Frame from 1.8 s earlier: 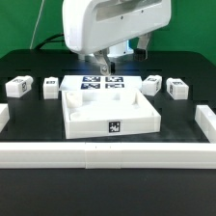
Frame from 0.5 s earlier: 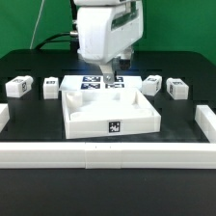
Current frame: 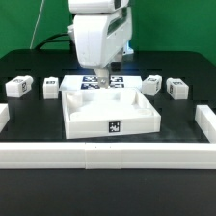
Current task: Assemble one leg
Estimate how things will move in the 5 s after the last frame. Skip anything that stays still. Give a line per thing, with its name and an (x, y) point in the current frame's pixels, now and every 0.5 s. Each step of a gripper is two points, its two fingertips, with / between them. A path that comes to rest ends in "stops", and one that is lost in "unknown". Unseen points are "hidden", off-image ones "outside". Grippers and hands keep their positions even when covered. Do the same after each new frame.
white square tabletop: (108, 112) (108, 112) (108, 112) (108, 112) (108, 114) (107, 116) (114, 117) (126, 119) (152, 125) (160, 127) (161, 127)
gripper: (105, 85)/(113, 73) (106, 87)/(104, 75) (104, 89)/(102, 77) (104, 101)/(100, 88) (101, 99)/(100, 91) (101, 96)/(100, 95) (101, 96)/(100, 95) (122, 99)/(122, 98) (146, 106)/(146, 104) (152, 106)/(151, 105) (152, 111)/(149, 101)

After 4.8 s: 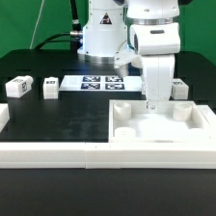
gripper: (151, 107)/(151, 104) (153, 113)/(148, 99) (152, 111)/(149, 98) (158, 86)/(159, 75) (153, 87)/(162, 77) (151, 84)/(175, 77) (160, 82)/(190, 79) (162, 80)/(190, 76) (168, 81)/(195, 77) (167, 83)/(194, 80) (164, 88)/(191, 85)

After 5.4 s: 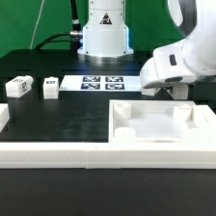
white table leg with markers: (178, 88) (179, 88) (181, 74) (182, 63) (186, 69) (185, 69) (180, 72) (186, 73) (193, 74) (194, 81) (201, 92)
gripper: (170, 88)/(186, 86) (172, 87)/(184, 86) (174, 74)/(186, 72) (176, 59)/(188, 57) (177, 70)/(190, 68) (176, 70)/(189, 68) (171, 70)/(185, 68) (182, 71)/(198, 69) (185, 73)/(200, 71) (183, 82)/(199, 80) (190, 91)/(206, 88)

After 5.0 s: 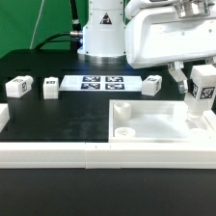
white table leg with markers: (201, 92) (204, 103) (205, 104) (207, 92) (202, 104) (203, 109) stops
gripper: (190, 91)/(206, 88) (193, 103)/(209, 100) (195, 102)/(212, 99) (197, 91)/(213, 89) (192, 103)/(209, 100) (193, 108)/(209, 105) (189, 110)/(205, 108) (182, 112)/(211, 108) (178, 113)/(214, 107) (183, 93)/outside (182, 102)/outside

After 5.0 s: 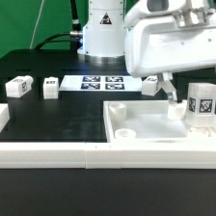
white square tabletop: (157, 127) (157, 127) (158, 127) (160, 126) (162, 125) (163, 126) stops
white table leg with markers: (201, 108) (201, 108) (203, 108) (203, 108) (204, 108) (206, 109) (205, 110) (206, 110) (206, 110) (206, 110) (204, 111)
gripper: (182, 102)/outside (189, 99)/outside (197, 98)/outside (197, 97)/outside (194, 97)/(214, 97) (200, 95)/(214, 99) (201, 95)/(214, 99) (189, 94)/outside (190, 99)/outside (188, 101)/outside (198, 100)/outside

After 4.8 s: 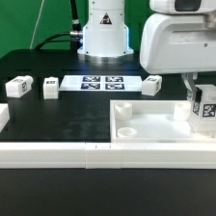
gripper: (199, 100)/outside (196, 100)/outside (195, 99)/(214, 102) (198, 99)/(210, 104) (197, 97)/(211, 105) (192, 96)/outside (189, 100)/outside (187, 103)/outside (198, 103)/outside (196, 102)/outside (197, 102)/(214, 106)

